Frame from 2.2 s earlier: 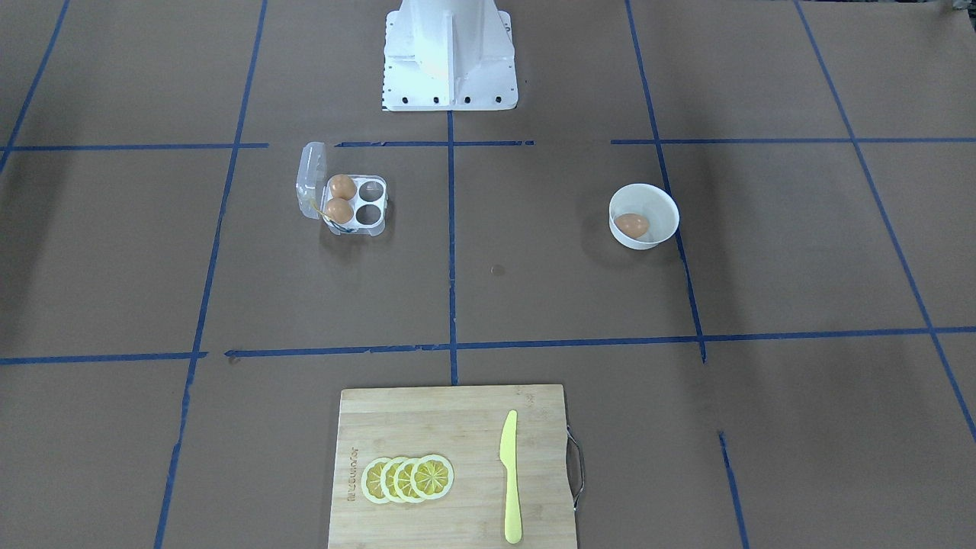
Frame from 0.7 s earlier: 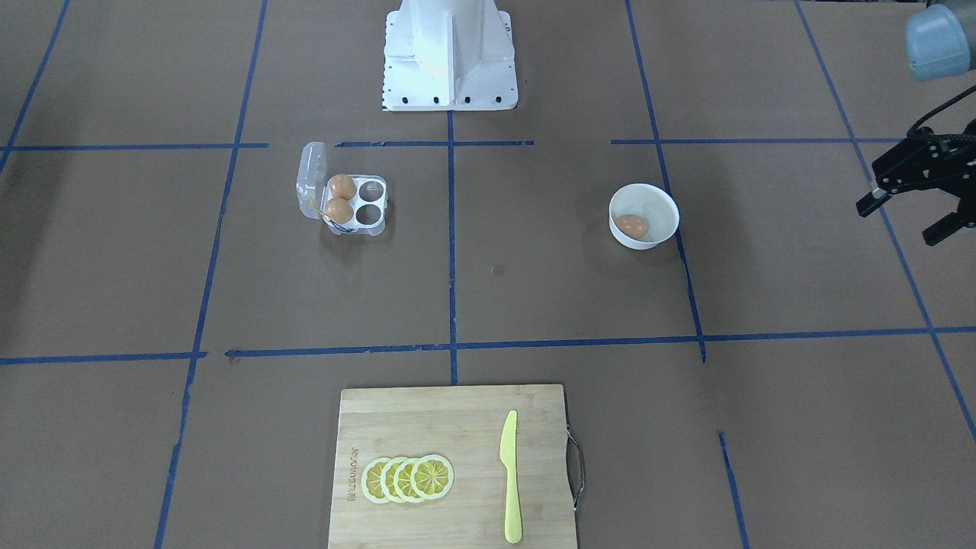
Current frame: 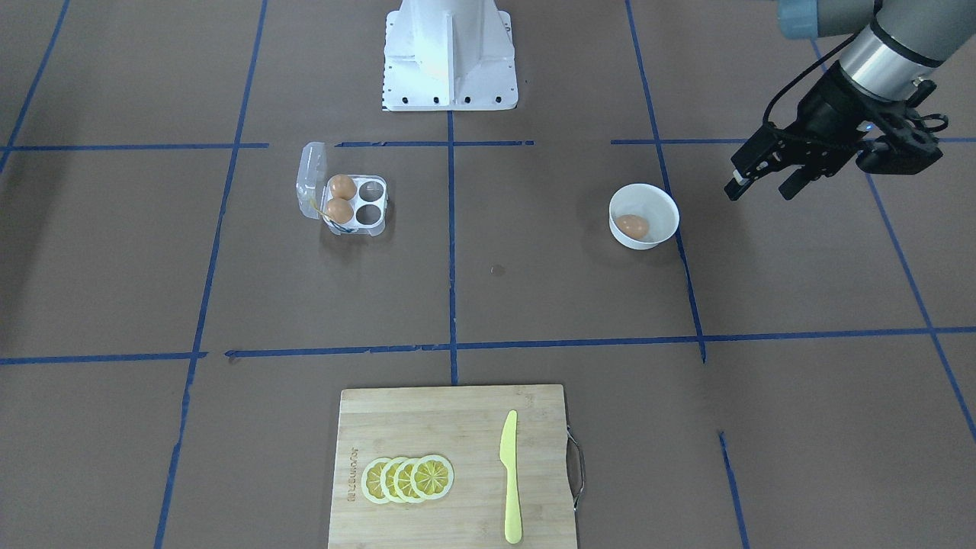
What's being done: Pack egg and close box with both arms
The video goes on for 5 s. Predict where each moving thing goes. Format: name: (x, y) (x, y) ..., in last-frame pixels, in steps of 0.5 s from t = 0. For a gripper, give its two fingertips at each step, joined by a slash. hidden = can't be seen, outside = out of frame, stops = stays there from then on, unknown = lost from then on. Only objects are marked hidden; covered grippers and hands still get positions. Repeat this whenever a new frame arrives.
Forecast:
robot's left gripper: (781, 198)/(730, 197) (719, 193)/(675, 207) (695, 206)/(652, 221) (681, 206)/(638, 221) (673, 206)/(630, 221) (669, 207)/(625, 222) (663, 209)/(620, 224) stops

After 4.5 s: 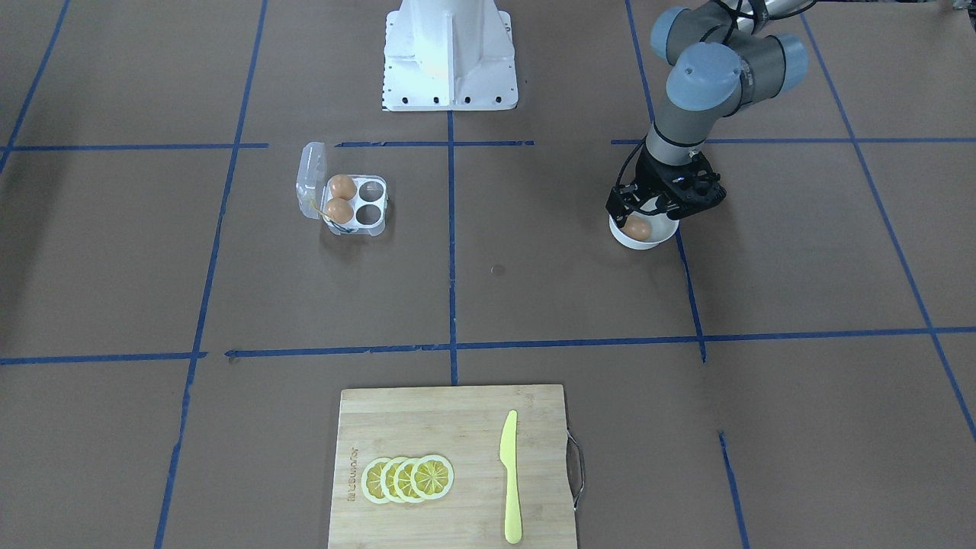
robot's left gripper: (658, 211)/(620, 224) (657, 212)/(620, 225) (655, 214)/(622, 225) (656, 214)/(623, 226) (657, 215)/(624, 227) (658, 217)/(625, 229) (658, 217)/(627, 229) (658, 218)/(627, 229) (659, 218)/(628, 230) (661, 220)/(631, 232) (657, 225)/(637, 233)

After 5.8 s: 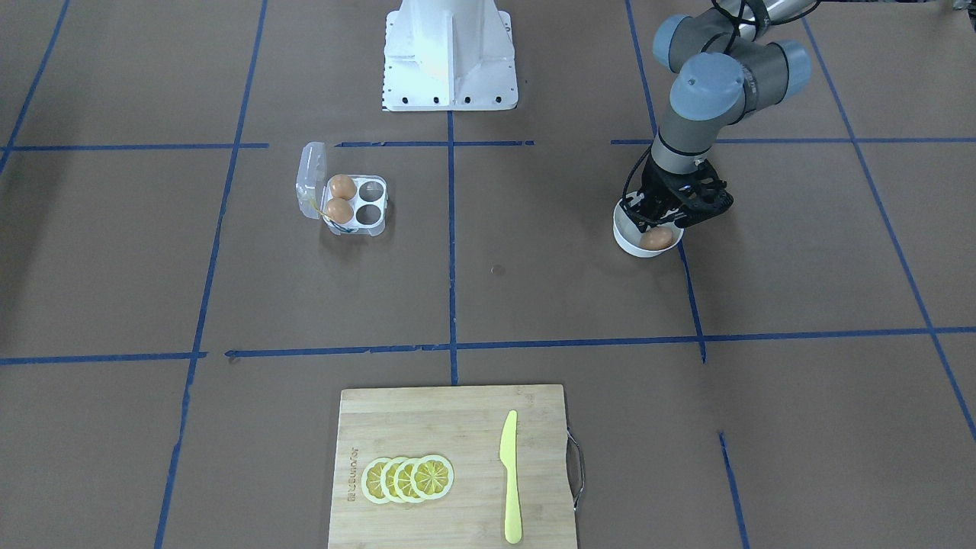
brown egg: (656, 238) (659, 239) (662, 239) (662, 239) (665, 242) (666, 243) (666, 242) (666, 240) (665, 220) (610, 216) (538, 210)
robot's left gripper: (648, 227)/(643, 229) (676, 223)/(636, 240) (680, 225)/(639, 243) (677, 228)/(641, 243) (678, 233)/(644, 248) (678, 235)/(644, 250) (676, 237)/(647, 250) (677, 235)/(647, 248) (678, 214)/(648, 227) (635, 209)/(603, 221) (532, 212)/(501, 220)

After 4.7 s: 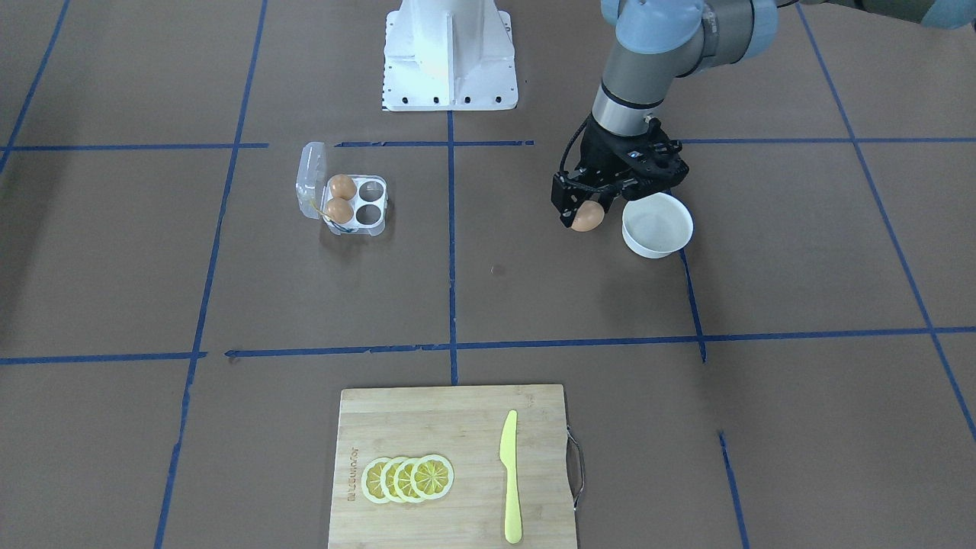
brown egg: (587, 217) (514, 207) (442, 198) (369, 189) (367, 198) (366, 207) stops
robot's left gripper: (603, 212)/(570, 223) (498, 206)/(468, 213) (418, 192)/(387, 198) (380, 188)/(349, 193) (378, 189)/(346, 193) (386, 187)/(344, 192) (386, 184)/(340, 188) (421, 201)/(372, 208) (494, 221)/(443, 228) (610, 256)/(553, 260) (753, 286)/(688, 288)
robot's right gripper: outside outside outside outside outside outside outside outside outside (58, 205)/(5, 206) (182, 197)/(155, 199)

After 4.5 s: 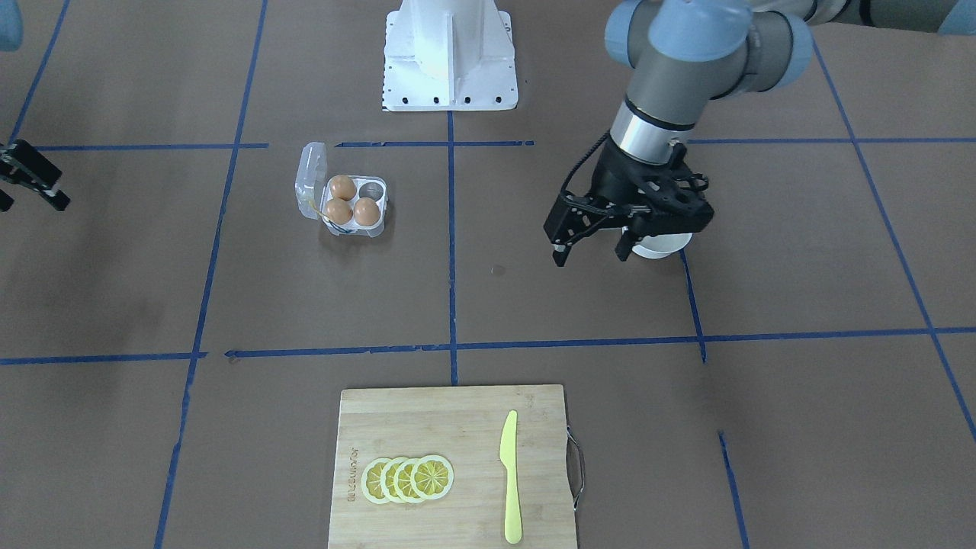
robot's left gripper: (619, 258)/(561, 262) (759, 287)/(694, 289) (823, 294)/(754, 297) (860, 294)/(789, 297) (877, 294)/(805, 297) (892, 294)/(819, 298) (896, 295)/(824, 300) (909, 297)/(835, 299) (942, 293)/(864, 290) outside/(960, 284) outside
robot's right gripper: (67, 206)/(15, 206) (185, 196)/(161, 197) (220, 186)/(220, 186) (262, 190)/(262, 190) (286, 184)/(286, 184) (333, 180)/(333, 180) (391, 173)/(391, 173) (427, 158)/(426, 159) (410, 174)/(373, 184) (241, 222)/(174, 237) outside

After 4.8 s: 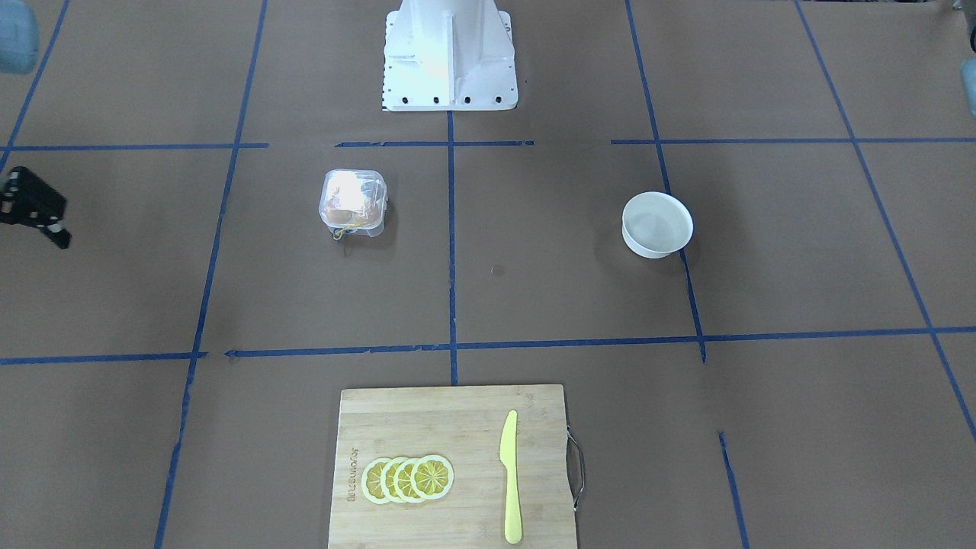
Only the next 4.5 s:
robot's right gripper: (78, 242)/(2, 260) outside outside outside outside outside outside outside outside outside

